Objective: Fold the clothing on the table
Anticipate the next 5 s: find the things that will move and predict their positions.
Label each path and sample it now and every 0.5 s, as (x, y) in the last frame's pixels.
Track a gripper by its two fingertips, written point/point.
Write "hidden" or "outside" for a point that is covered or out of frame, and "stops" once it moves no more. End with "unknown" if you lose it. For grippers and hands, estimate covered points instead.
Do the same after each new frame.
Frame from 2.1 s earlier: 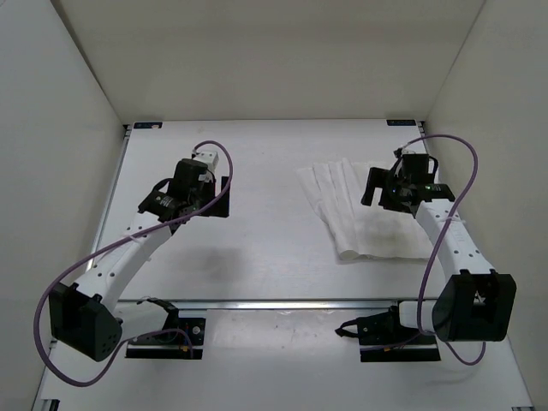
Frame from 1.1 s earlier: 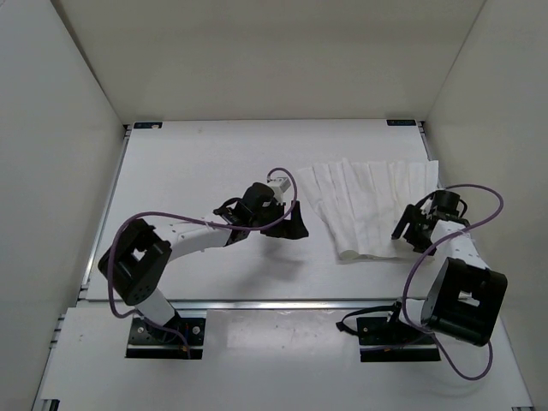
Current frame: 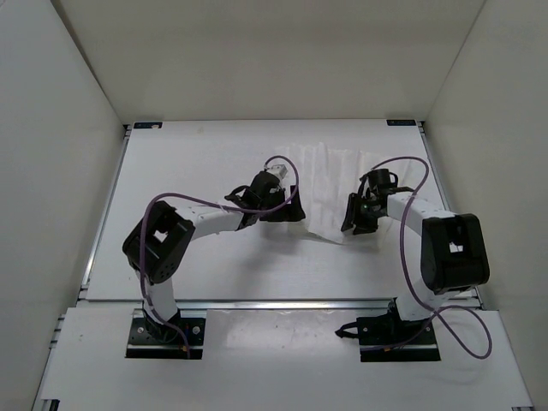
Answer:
white pleated skirt: (345, 193) (341, 193) (340, 193) (328, 193) (317, 192) (309, 193) (293, 185) (286, 156) (294, 136) (291, 213) (305, 164)
robot's left gripper: (280, 216)/(304, 216) (283, 222)/(301, 222) (294, 227)/(294, 227) (281, 228)/(282, 228) (272, 230)/(273, 230) (271, 230)/(272, 230) (243, 228)/(244, 228) (246, 142)/(247, 142) (256, 167)/(257, 167) (237, 221)/(238, 220) (259, 164)/(260, 164)
robot's right gripper: (343, 229)/(352, 232) (370, 229)/(386, 239) (366, 247)/(378, 255) (366, 244)/(371, 248) (354, 231)/(367, 237) (356, 234)/(356, 234) (332, 233)/(332, 233) (338, 134)/(338, 134) (357, 175)/(357, 175) (336, 235)/(336, 235) (350, 165)/(350, 165)

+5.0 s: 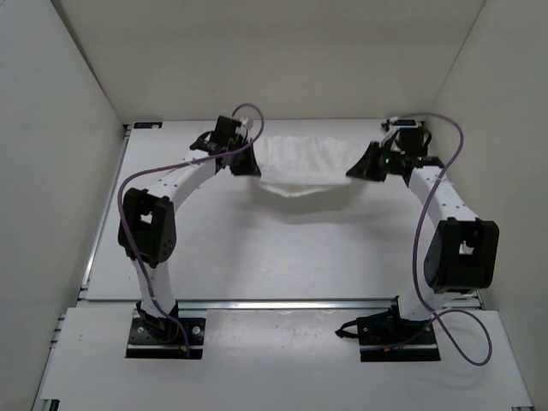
white pleated skirt: (305, 164) (301, 172) (304, 190) (307, 193) (309, 183) (309, 183) (308, 174) (307, 155) (296, 163) (273, 268) (300, 177)
robot's left gripper: (258, 172)/(259, 172) (249, 200)/(250, 201) (240, 216)/(241, 216) (239, 181)/(258, 174) (246, 191)/(269, 187) (257, 185)/(278, 184) (271, 186)/(271, 186) (261, 122)/(261, 122) (244, 172)/(244, 172) (229, 227)/(229, 227) (237, 182)/(237, 182)
robot's right gripper: (349, 174)/(349, 174) (343, 214)/(343, 214) (338, 231)/(338, 231) (349, 185)/(349, 185) (347, 184)/(350, 186) (351, 182)/(354, 185) (354, 180)/(354, 180) (358, 133)/(358, 133) (357, 188)/(357, 188) (333, 244)/(333, 244) (340, 188)/(340, 188)

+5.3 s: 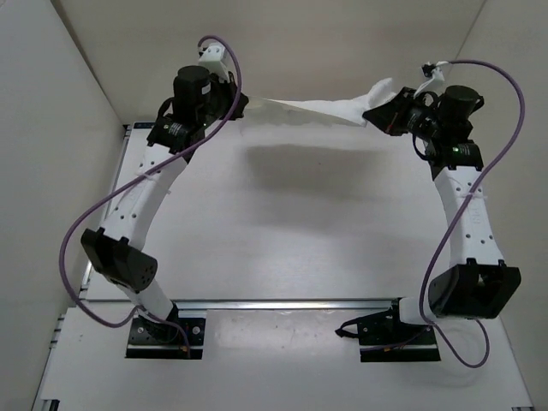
white pleated skirt: (319, 112) (290, 214) (283, 239) (269, 215) (281, 157) (278, 209) (266, 250) (262, 242) stops
robot's left gripper: (248, 95)/(248, 95) (233, 228)/(233, 228) (228, 239)/(228, 239) (228, 213)/(228, 213) (234, 109)/(234, 109) (224, 234)/(224, 234) (226, 229)/(226, 229) (199, 221)/(226, 215) (231, 210)/(231, 210) (230, 237)/(234, 236) (229, 244)/(229, 244)
robot's right gripper: (366, 116)/(366, 116) (337, 243)/(337, 243) (331, 247)/(331, 247) (325, 196)/(325, 196) (344, 125)/(344, 125) (334, 248)/(334, 248) (328, 226)/(328, 226) (324, 201)/(336, 205) (299, 209)/(307, 208) (290, 214)/(303, 211) (299, 218)/(299, 218)

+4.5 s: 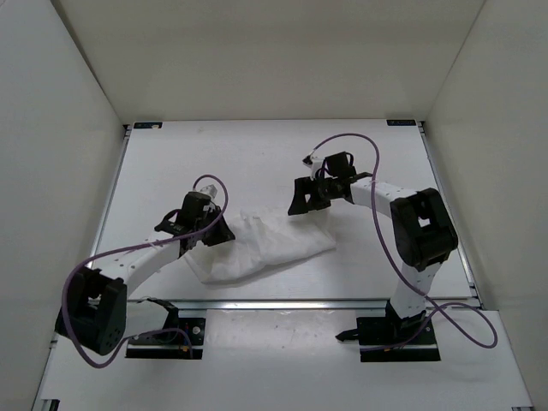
white pleated skirt: (262, 242) (262, 242) (264, 237) (265, 235) (265, 234) (265, 233) (275, 219) (284, 205) (281, 210) (280, 214) (279, 215)
robot's left gripper: (231, 237)/(234, 236) (229, 244)/(230, 244) (229, 241)/(230, 241) (224, 207)/(237, 205) (221, 236)/(221, 236) (224, 245)/(224, 245) (238, 233)/(238, 233) (264, 218)/(264, 218) stops
robot's right gripper: (290, 213)/(303, 210) (298, 218)/(298, 218) (312, 207)/(315, 207) (327, 200)/(342, 199) (322, 227)/(340, 226) (315, 224)/(323, 223) (337, 214)/(337, 214) (310, 179)/(310, 179) (279, 200)/(279, 200) (265, 221)/(275, 217) (300, 177)/(310, 173)

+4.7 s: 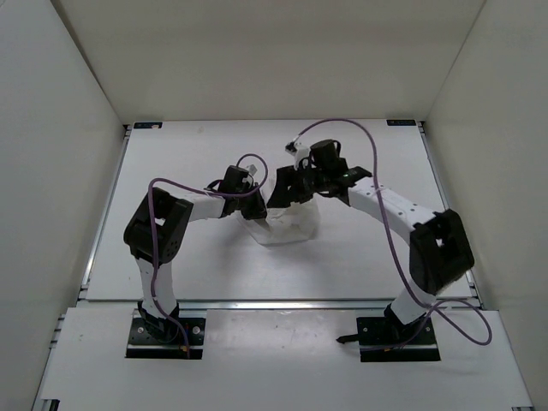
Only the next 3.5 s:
white pleated skirt: (280, 214) (278, 215) (276, 216) (273, 219) stops
robot's left gripper: (270, 216)/(270, 216) (264, 218)/(264, 218) (261, 219)/(261, 219) (242, 203)/(242, 203) (259, 200)/(259, 200) (277, 232)/(277, 232) (272, 254)/(272, 254) (248, 200)/(273, 197)
robot's right gripper: (269, 205)/(282, 200) (302, 193)/(309, 192) (273, 196)/(279, 193) (269, 221)/(275, 218) (271, 221)/(277, 218) (299, 208)/(299, 208) (294, 227)/(294, 227) (300, 161)/(322, 159)

